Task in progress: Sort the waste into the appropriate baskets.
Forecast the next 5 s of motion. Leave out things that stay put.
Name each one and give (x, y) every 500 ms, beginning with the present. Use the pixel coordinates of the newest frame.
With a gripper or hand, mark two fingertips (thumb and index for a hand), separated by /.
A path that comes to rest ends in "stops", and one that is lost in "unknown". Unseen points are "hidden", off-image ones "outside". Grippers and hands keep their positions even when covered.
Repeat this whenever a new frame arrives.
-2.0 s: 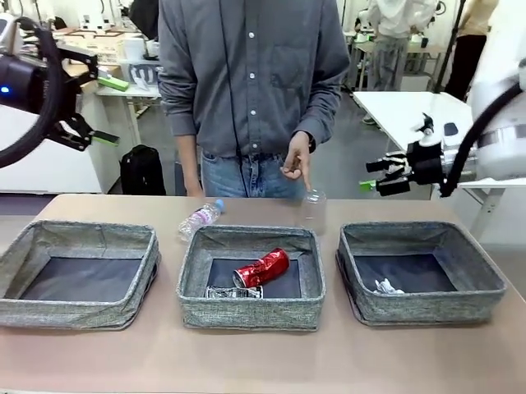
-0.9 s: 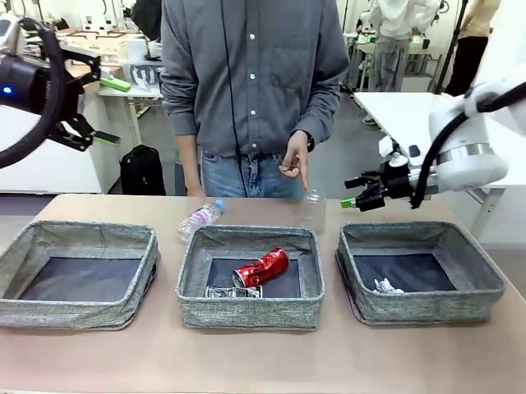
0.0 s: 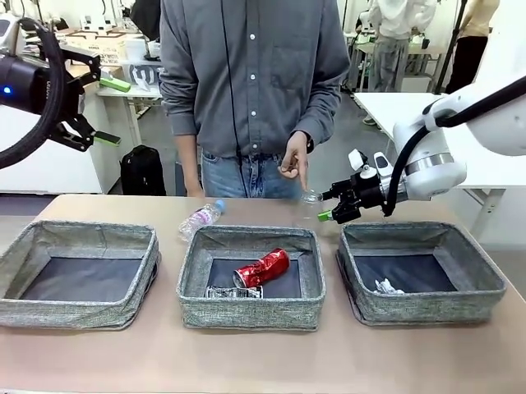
clear plastic cup: (311, 213) (311, 213) (310, 213) (308, 213) (309, 213) (310, 213) (325, 202) (364, 162) (376, 145) (367, 137) (358, 129)
hand on the left: (204, 201)/(199, 211) (204, 201)/(199, 211) (204, 201)/(199, 211) (204, 201)/(199, 211) (204, 201)/(199, 211) (204, 201)/(199, 211) (202, 201)/(197, 211) (195, 201)/(190, 211) stops
hand on the right: (282, 170)/(305, 190) (282, 170)/(305, 190) (281, 170)/(304, 190) (280, 169)/(303, 190) (280, 169)/(302, 190) (280, 169)/(302, 190) (278, 173)/(293, 191) (282, 191)/(283, 198) (290, 202)/(295, 212) stops
robot's right gripper: (315, 199)/(315, 217) (308, 205)/(308, 222) (303, 205)/(303, 218) (301, 207)/(300, 217) (302, 207)/(302, 218) (303, 208)/(303, 217) (317, 203)/(317, 212) (368, 142)/(367, 151) (361, 156)/(359, 166) (358, 154)/(357, 163) (347, 132)/(342, 132)

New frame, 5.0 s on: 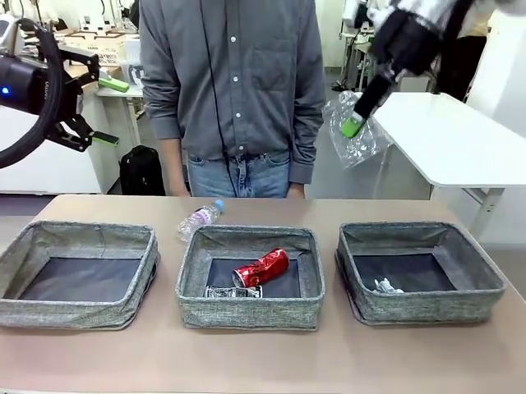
clear plastic cup: (358, 129) (302, 120) (272, 112) (279, 108) (273, 98) (255, 93) (238, 89) stops
hand on the left: (191, 201)/(186, 211) (200, 201)/(195, 211) (202, 201)/(197, 211) (202, 201)/(197, 211) (203, 201)/(198, 211) (203, 201)/(199, 211) (204, 201)/(199, 211) (204, 201)/(199, 211) (214, 190)/(211, 200) (195, 184)/(186, 199) (151, 187)/(131, 209)
robot's right gripper: (347, 132)/(342, 132) (286, 117)/(267, 117) (274, 108)/(254, 109) (286, 103)/(261, 107) (276, 94)/(244, 92) (258, 86)/(228, 81) stops

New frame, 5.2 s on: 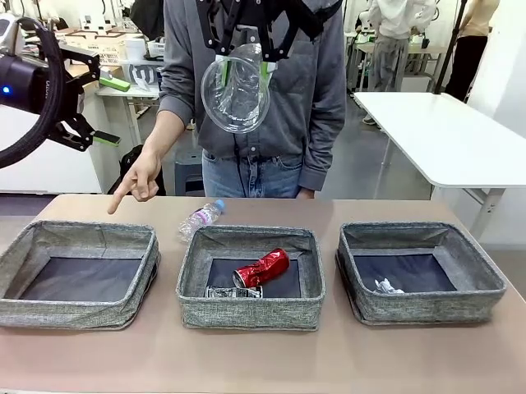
clear plastic cup: (238, 89) (217, 105) (177, 129) (96, 168) (82, 188) (74, 214) (71, 226) (60, 242) (58, 257) (54, 276) (46, 286)
hand on the left: (134, 189)/(109, 213) (134, 189)/(109, 213) (133, 189)/(108, 212) (133, 188)/(107, 211) (133, 189)/(108, 212) (133, 191)/(108, 214) (133, 191)/(109, 215) (132, 190)/(108, 215) (165, 181)/(158, 196) (192, 197)/(187, 207) (184, 199)/(179, 209)
hand on the right: (296, 203)/(302, 213) (296, 203)/(302, 213) (296, 203)/(302, 213) (296, 203)/(302, 213) (296, 203)/(301, 213) (295, 203)/(301, 213) (295, 203)/(300, 213) (293, 203)/(299, 213) (290, 202)/(296, 212) (280, 201)/(286, 211) (277, 200)/(283, 210)
robot's left gripper: (125, 91)/(118, 140) (125, 91)/(118, 140) (31, 127)/(16, 170) outside outside stops
robot's right gripper: (260, 89)/(229, 84) (260, 89)/(229, 84) (185, 137)/(157, 131) (103, 172)/(75, 163) (102, 175)/(74, 167) (85, 219)/(58, 214) (82, 213)/(49, 206) (93, 212)/(40, 199) (97, 209)/(44, 196) (133, 189)/(83, 178) (243, 182)/(197, 172)

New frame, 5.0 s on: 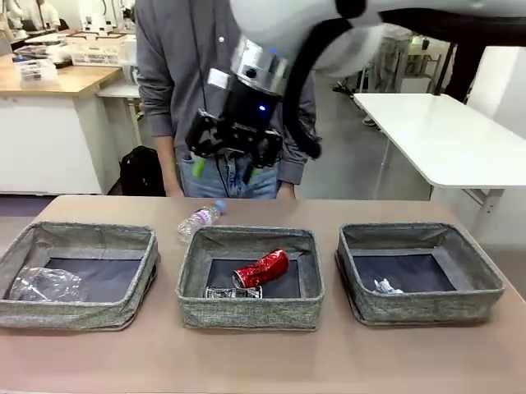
hand on the left: (184, 199)/(179, 209) (184, 199)/(179, 209) (185, 199)/(180, 209) (191, 200)/(186, 209) (201, 200)/(196, 210) (210, 198)/(204, 209) (214, 184)/(205, 201) (218, 170)/(205, 194) (220, 163)/(205, 190) (219, 165)/(205, 191) (219, 167)/(205, 193)
hand on the right: (277, 200)/(283, 210) (277, 199)/(283, 209) (273, 200)/(279, 210) (279, 201)/(285, 211) (291, 201)/(297, 211) (301, 202)/(306, 212) stops
robot's left gripper: outside outside (58, 162)/(56, 207) (79, 105)/(92, 159) (86, 106)/(98, 159) (85, 105)/(96, 158) (85, 105)/(96, 158) (85, 105)/(96, 158) (85, 105)/(96, 158) (123, 121)/(119, 161) (205, 197)/(178, 198)
robot's right gripper: (243, 182)/(197, 172) (247, 184)/(202, 171) (297, 159)/(274, 114) (350, 182)/(342, 128) (359, 192)/(354, 140) stops

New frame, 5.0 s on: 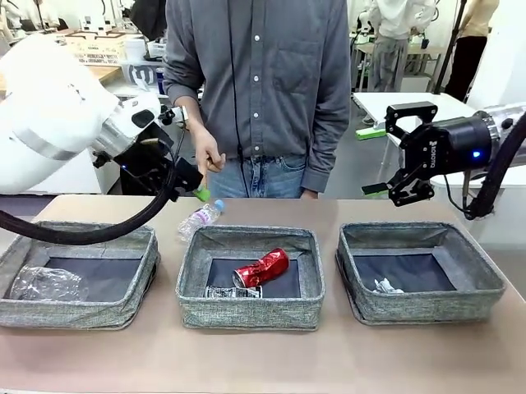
plastic bottle with blue cap: (200, 220) (200, 220) (200, 220) (200, 220) (200, 220) (200, 220) (200, 220) (198, 218) (181, 208) (164, 198) (143, 171)
hand on the left: (219, 167)/(205, 193) (219, 167)/(205, 194) (219, 167)/(206, 194) (219, 167)/(206, 194) (219, 167)/(206, 194) (219, 168)/(206, 195) (219, 168)/(206, 196) (218, 169)/(207, 196) (213, 171)/(207, 196) (207, 173)/(207, 195) (200, 192)/(195, 204)
hand on the right: (300, 203)/(306, 213) (300, 203)/(306, 213) (300, 203)/(305, 213) (299, 203)/(305, 213) (298, 203)/(304, 213) (298, 203)/(304, 213) (298, 203)/(304, 213) (298, 203)/(304, 213) (295, 202)/(301, 212) (292, 202)/(298, 212) (282, 200)/(288, 210)
robot's left gripper: (205, 197)/(178, 198) (195, 191)/(166, 187) (187, 197)/(158, 185) (200, 203)/(172, 193) (207, 220)/(179, 212) (212, 230)/(185, 223) (206, 230)/(191, 225) (202, 227)/(198, 226) (199, 227)/(192, 224) (172, 207)/(167, 204) (139, 179)/(133, 178)

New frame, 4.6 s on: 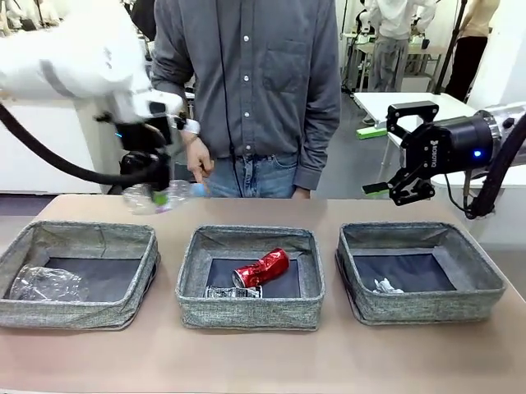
plastic bottle with blue cap: (161, 196) (139, 164) (164, 162) (252, 112) (213, 72) (213, 60) (224, 67) (236, 73) (242, 77) stops
hand on the left: (206, 173)/(207, 195) (199, 196)/(192, 206) (192, 198)/(187, 208) (192, 198)/(186, 208) (192, 198)/(187, 208) (196, 199)/(191, 209) (201, 199)/(195, 209) (205, 200)/(200, 210) (208, 200)/(202, 210) (221, 194)/(214, 202) (155, 192)/(132, 214)
hand on the right: (292, 202)/(298, 212) (279, 199)/(285, 209) (275, 199)/(281, 209) (276, 198)/(282, 208) (279, 198)/(285, 208) (282, 198)/(288, 208) (287, 199)/(293, 209) (293, 200)/(298, 210) (298, 201)/(303, 211) stops
robot's left gripper: (160, 205)/(155, 202) (142, 173)/(135, 173) (167, 172)/(159, 173) (275, 126)/(260, 128) (221, 63)/(203, 63) (226, 70)/(208, 70) (258, 93)/(240, 96) (256, 88)/(238, 91) stops

